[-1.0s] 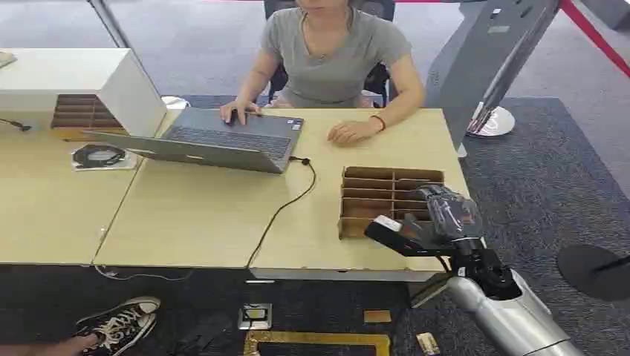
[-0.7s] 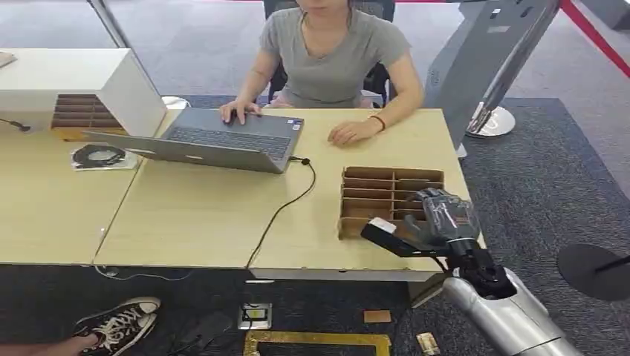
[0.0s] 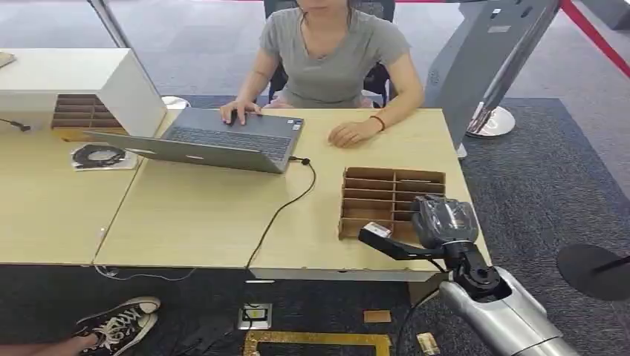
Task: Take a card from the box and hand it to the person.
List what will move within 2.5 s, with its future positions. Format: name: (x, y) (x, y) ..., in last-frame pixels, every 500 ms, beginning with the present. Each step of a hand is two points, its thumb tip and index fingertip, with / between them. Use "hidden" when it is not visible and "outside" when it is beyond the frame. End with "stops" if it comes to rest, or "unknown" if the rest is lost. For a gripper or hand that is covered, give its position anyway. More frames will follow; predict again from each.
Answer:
small tan card: hidden hidden (398, 198) (404, 172) (411, 146) (417, 120)
five-fingered robot hand: (412, 216)/(414, 204) (411, 214)/(413, 204) (402, 204)/(403, 195) (407, 177)/(408, 168) (412, 150)/(414, 140) (417, 124)/(419, 113)
human hand on the right: (334, 132)/(329, 142) (333, 132)/(328, 142) (331, 131)/(326, 140) (358, 127)/(355, 137) (385, 124)/(384, 134) (412, 120)/(413, 131)

